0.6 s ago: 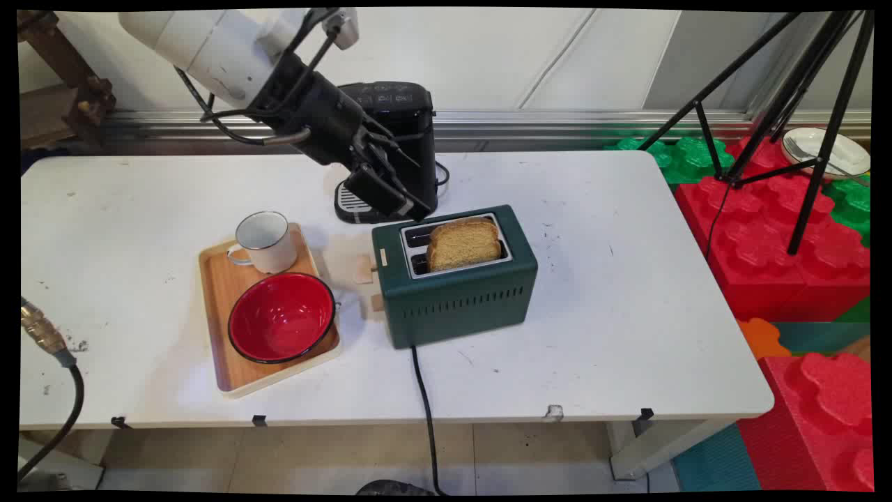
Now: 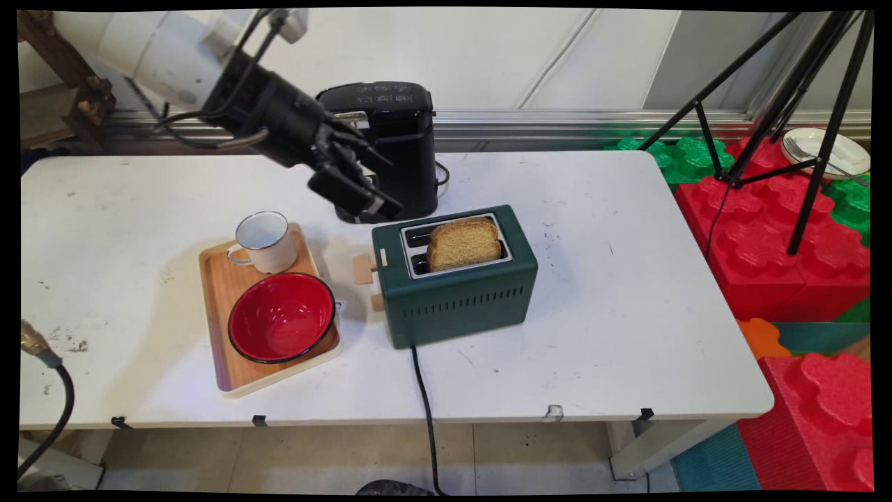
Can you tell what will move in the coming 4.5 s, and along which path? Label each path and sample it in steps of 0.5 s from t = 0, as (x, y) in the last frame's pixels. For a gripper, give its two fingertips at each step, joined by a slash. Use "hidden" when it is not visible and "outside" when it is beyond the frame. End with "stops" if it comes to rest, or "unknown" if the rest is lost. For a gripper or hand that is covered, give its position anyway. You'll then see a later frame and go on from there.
black robot gripper: (397, 211)/(390, 166) (368, 225)/(364, 178) (343, 236)/(342, 191) (346, 229)/(347, 207) (347, 233)/(351, 224) (358, 247)/(362, 240) (362, 259)/(366, 252) (366, 268)/(371, 261) (371, 275)/(375, 268) (375, 282)/(379, 275)

